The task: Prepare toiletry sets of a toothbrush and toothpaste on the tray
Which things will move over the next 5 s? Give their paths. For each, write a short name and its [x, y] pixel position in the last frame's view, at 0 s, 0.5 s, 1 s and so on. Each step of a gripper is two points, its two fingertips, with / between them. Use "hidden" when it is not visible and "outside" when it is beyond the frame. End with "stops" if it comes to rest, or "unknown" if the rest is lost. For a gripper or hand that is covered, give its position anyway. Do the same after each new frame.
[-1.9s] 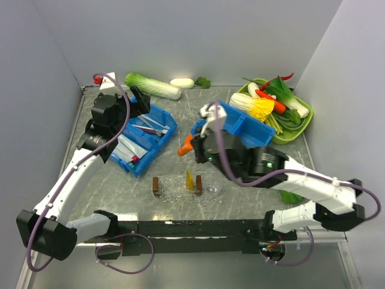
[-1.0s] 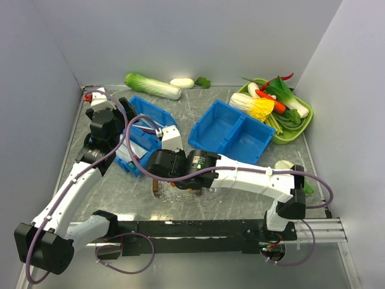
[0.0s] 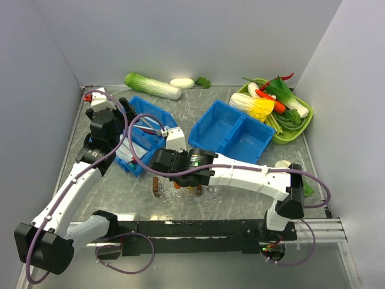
robot's left gripper: [111, 113]/[132, 106] [111, 113]/[132, 106] [111, 113]/[132, 106] [111, 114]/[132, 106] [111, 114]/[132, 106] [111, 114]/[132, 106] [111, 114]/[132, 106] [111, 114]/[132, 106] [112, 121]/[133, 113] [115, 145]/[128, 139] [120, 143]/[129, 138]
robot's right gripper: [177, 167]/[177, 167] [178, 167]/[178, 167] [178, 169]/[178, 169] [178, 171]/[178, 171] [178, 172]/[178, 172] [178, 173]/[178, 173] [176, 174]/[178, 173] [171, 175]/[182, 171] [178, 154]/[195, 148] [222, 140]/[238, 138] [228, 140]/[243, 139]

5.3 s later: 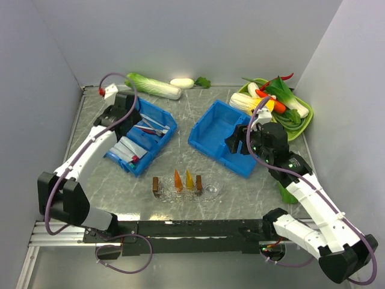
grey toothbrush: [149, 125] [149, 125] [149, 125] [149, 125] [149, 125] [149, 124] [149, 121] [150, 117] [154, 124] [158, 143] [161, 150]
robot's left gripper: [125, 122]/[135, 116] [151, 113]/[160, 108] [152, 121]/[158, 116] [149, 122]/[154, 117] [147, 125]/[151, 120] [148, 123]/[148, 123] [146, 116]/[146, 116] [148, 112]/[148, 112] [149, 118]/[149, 118] [157, 140]/[158, 140] [162, 146]/[162, 146]
robot's right gripper: [226, 140]/[241, 138] [226, 140]/[241, 138] [227, 140]/[241, 138] [227, 141]/[241, 139] [227, 141]/[241, 140] [227, 141]/[241, 140] [227, 141]/[241, 140] [227, 141]/[243, 139] [210, 146]/[225, 141] [174, 162]/[189, 154] [161, 166]/[174, 158]

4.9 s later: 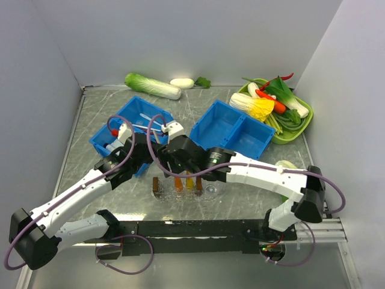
grey toothbrush: [161, 151] [161, 149] [162, 149] [167, 150] [176, 151] [181, 175] [186, 193] [185, 200] [185, 201] [185, 185] [187, 155]
robot's left gripper: [161, 146]/[161, 146] [161, 145]/[161, 145] [159, 146]/[162, 143] [137, 147]/[152, 135] [136, 142]/[156, 145] [161, 154]/[172, 175] [181, 179]/[180, 201] [186, 197]/[184, 209] [187, 207]/[187, 207] [189, 192]/[189, 193] [184, 155]/[184, 155]
robot's right gripper: [162, 166]/[176, 157] [165, 167]/[174, 161] [166, 166]/[171, 163] [171, 163]/[176, 161] [190, 172]/[193, 169] [198, 192]/[201, 189] [202, 206]/[204, 203] [201, 209]/[203, 206] [203, 210]/[204, 207] [206, 181]/[216, 172] [194, 153]/[204, 148]

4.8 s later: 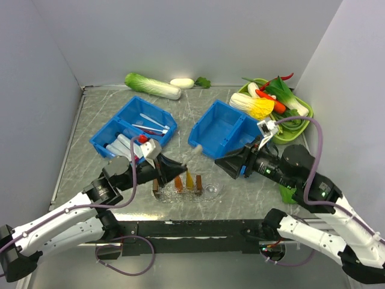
grey toothbrush: [189, 159] [185, 152] [184, 152] [184, 156] [184, 156] [188, 150] [190, 145] [180, 152] hidden hidden hidden
robot's left gripper: [187, 167]/[187, 167] [180, 153]/[180, 153] [184, 160]/[185, 160] [184, 161]/[184, 161] [184, 162]/[184, 162] [180, 156]/[193, 170] [148, 121]/[169, 128] [126, 119]/[147, 118] stops
robot's right gripper: [213, 159]/[222, 153] [186, 144]/[199, 141] [191, 128]/[203, 126] [189, 147]/[195, 145] [190, 147]/[193, 146] [192, 144]/[194, 143] [211, 132]/[213, 131] [183, 148]/[185, 146] [165, 163]/[167, 161] [164, 170]/[167, 169] [165, 170]/[167, 168]

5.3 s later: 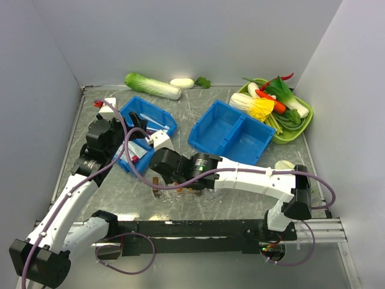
robot's right gripper: [164, 170]/[166, 169] [162, 172]/[165, 171] [162, 173]/[164, 171] [161, 173]/[164, 171] [161, 173]/[163, 172] [160, 172]/[163, 171] [160, 172]/[162, 171] [158, 174]/[161, 172] stops

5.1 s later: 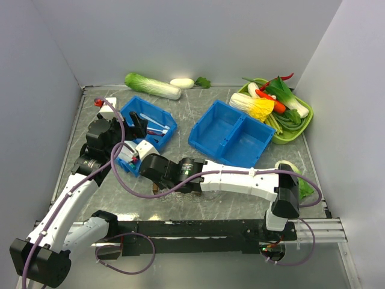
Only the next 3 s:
robot's right gripper: [158, 176]/[160, 174] [159, 175]/[161, 173] [159, 175]/[160, 173] [158, 175]/[161, 172] [155, 177]/[166, 166] [163, 168]/[179, 156] [202, 145]/[221, 140]

